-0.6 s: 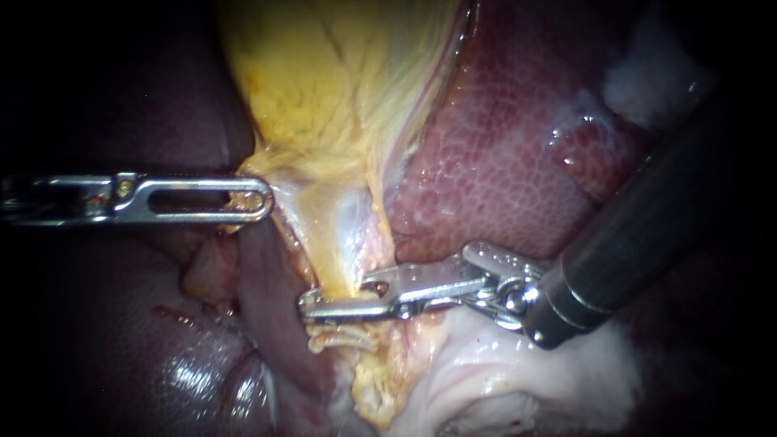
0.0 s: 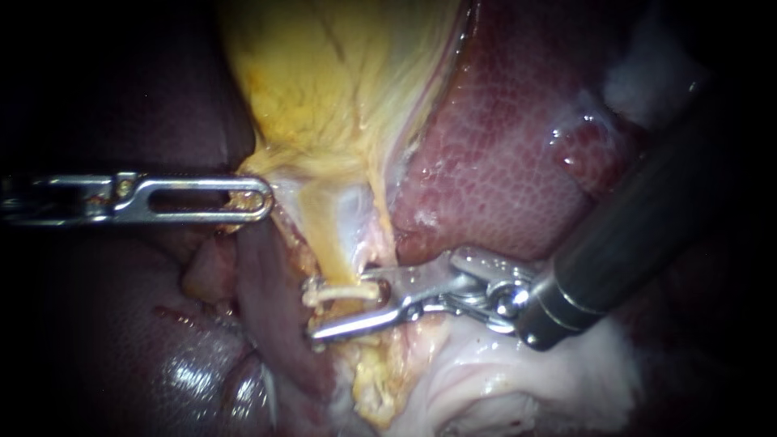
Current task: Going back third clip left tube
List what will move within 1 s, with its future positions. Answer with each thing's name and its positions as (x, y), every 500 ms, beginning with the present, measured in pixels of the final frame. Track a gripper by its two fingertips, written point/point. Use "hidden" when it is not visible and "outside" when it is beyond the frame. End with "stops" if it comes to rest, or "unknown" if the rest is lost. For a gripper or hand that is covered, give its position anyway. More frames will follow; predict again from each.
right gripper: (311, 335)/(310, 285) (339, 313)/(368, 254) (416, 301)/(413, 238)

